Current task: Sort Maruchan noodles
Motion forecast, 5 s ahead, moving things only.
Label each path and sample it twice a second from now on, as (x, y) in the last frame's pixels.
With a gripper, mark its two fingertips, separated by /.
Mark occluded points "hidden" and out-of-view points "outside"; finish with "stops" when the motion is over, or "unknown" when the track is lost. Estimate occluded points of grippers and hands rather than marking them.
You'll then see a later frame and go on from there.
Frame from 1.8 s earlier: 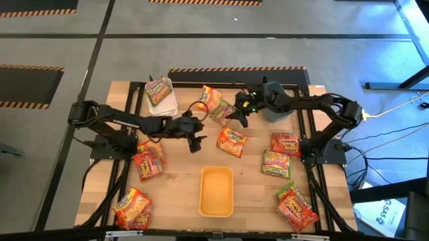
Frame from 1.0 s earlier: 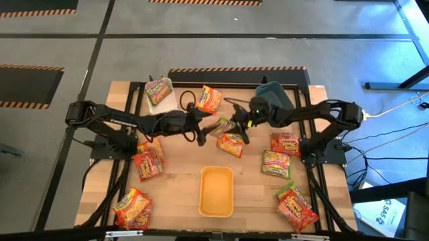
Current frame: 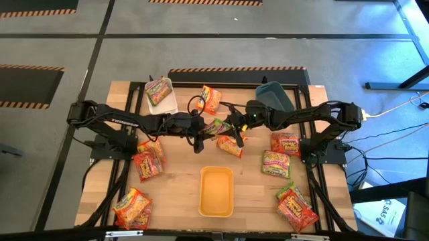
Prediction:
green and pink ramen packet: (215, 129) (202, 120) (175, 102) (161, 94) (158, 95) stops
robot's left gripper: (213, 130)/(215, 136) (202, 124)/(203, 130) (164, 94)/(167, 100) (157, 95)/(160, 99) (157, 94)/(161, 100) (154, 91)/(159, 98) (154, 90)/(159, 97) (171, 90)/(176, 97) (203, 110)/(205, 118) (208, 146)/(208, 156) (212, 170)/(212, 180)
robot's right gripper: (217, 133)/(216, 127) (225, 129)/(224, 117) (227, 127)/(228, 114) (228, 128)/(228, 115) (228, 128)/(228, 115) (228, 128)/(228, 115) (228, 128)/(228, 115) (228, 129)/(228, 116) (229, 144)/(227, 132) (236, 170)/(234, 157) (256, 184)/(257, 170)

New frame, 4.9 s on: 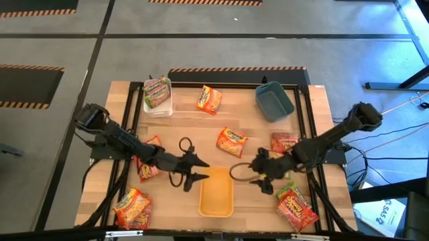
green and pink ramen packet: (276, 164) (276, 164) (276, 164) (262, 166) (253, 166) (251, 165) (251, 165) (250, 164) stops
robot's left gripper: (210, 167)/(210, 177) (219, 173)/(218, 183) (217, 176)/(216, 186) (217, 175)/(217, 186) (219, 172)/(219, 183) (237, 172)/(238, 182) (235, 174)/(236, 185) (234, 178)/(234, 189) (234, 177)/(234, 188) (234, 177)/(234, 188) (229, 179)/(229, 190)
robot's right gripper: (251, 183)/(251, 169) (274, 183)/(277, 170) (278, 179)/(282, 169) (266, 176)/(267, 174) (256, 170)/(256, 168) (262, 172)/(263, 169) (256, 187)/(255, 174) (252, 178)/(252, 165) (252, 170)/(252, 164) (252, 168)/(252, 168) (249, 170)/(249, 170)

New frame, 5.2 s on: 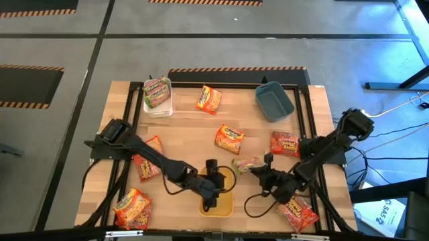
green and pink ramen packet: (246, 164) (243, 164) (238, 165) (234, 165) (233, 164) (226, 152) (223, 143) (221, 137) (219, 130) stops
robot's left gripper: (226, 178)/(226, 189) (221, 173)/(221, 184) (228, 159)/(229, 172) (235, 157)/(236, 171) (235, 161)/(236, 169) (220, 148)/(223, 155) (213, 138)/(217, 144) (213, 134)/(216, 139) (212, 126)/(214, 130) stops
robot's right gripper: (249, 170)/(249, 170) (247, 164)/(247, 164) (245, 164)/(245, 164) (242, 166)/(242, 166) (240, 170)/(240, 170) (246, 165)/(247, 158) (238, 160)/(239, 152) (233, 156)/(235, 144) (227, 141)/(230, 132) (227, 136)/(230, 128) (217, 132)/(221, 124)

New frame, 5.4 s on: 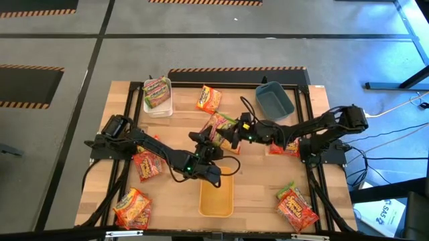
green and pink ramen packet: (221, 129) (220, 135) (224, 140) (228, 144) (230, 144) (231, 138) (227, 132) (218, 131) stops
robot's left gripper: (213, 126)/(217, 131) (212, 137)/(216, 143) (210, 141)/(214, 147) (209, 146)/(213, 152) (205, 145)/(207, 152) (180, 130)/(186, 138) (191, 135)/(194, 144) (198, 120)/(201, 130) (204, 121)/(206, 131) (205, 118)/(208, 129) (213, 124)/(214, 137)
robot's right gripper: (216, 131)/(219, 125) (217, 133)/(219, 128) (223, 140)/(223, 135) (229, 146)/(228, 141) (231, 146)/(231, 143) (231, 141)/(232, 137) (228, 131)/(228, 127) (219, 132)/(219, 128) (218, 135)/(218, 131) stops

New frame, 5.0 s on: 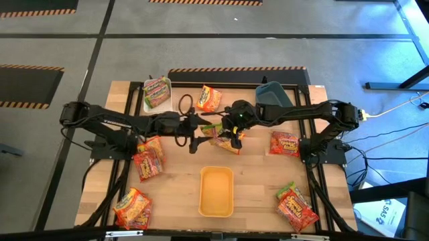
green and pink ramen packet: (216, 133) (216, 132) (216, 132) (217, 130) (220, 132) (217, 129) (213, 125) (210, 123) (209, 122) (207, 123) (206, 127)
robot's left gripper: (213, 124)/(214, 137) (215, 125)/(217, 137) (216, 130)/(217, 140) (216, 131)/(217, 137) (215, 132)/(215, 138) (216, 128)/(217, 134) (209, 122)/(210, 128) (209, 122)/(210, 128) (209, 121)/(210, 128) (207, 122)/(208, 132) (196, 112)/(198, 127)
robot's right gripper: (217, 136)/(217, 132) (217, 137)/(217, 133) (217, 137)/(216, 133) (216, 135)/(216, 126) (235, 137)/(234, 123) (237, 137)/(236, 124) (231, 133)/(230, 120) (216, 132)/(215, 118) (209, 130)/(208, 121) (209, 130)/(208, 125) (210, 134)/(209, 130)

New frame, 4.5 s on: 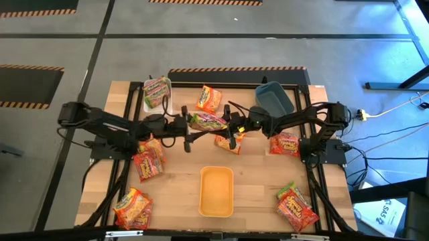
green and pink ramen packet: (207, 123) (206, 127) (205, 129) (206, 128) (201, 126) (178, 110) (162, 99) (157, 98) stops
robot's left gripper: (207, 122)/(208, 132) (196, 112)/(198, 127) (208, 120)/(208, 134) (207, 126)/(207, 134) (204, 126)/(204, 131) (175, 109)/(177, 115) (156, 97)/(159, 102) (159, 98)/(162, 102) (159, 96)/(162, 101) (156, 93)/(161, 99) (158, 90)/(163, 97)
robot's right gripper: (209, 130)/(208, 125) (210, 134)/(209, 130) (209, 136)/(209, 132) (209, 136)/(209, 131) (210, 135)/(210, 125) (226, 141)/(226, 130) (228, 147)/(228, 136) stops

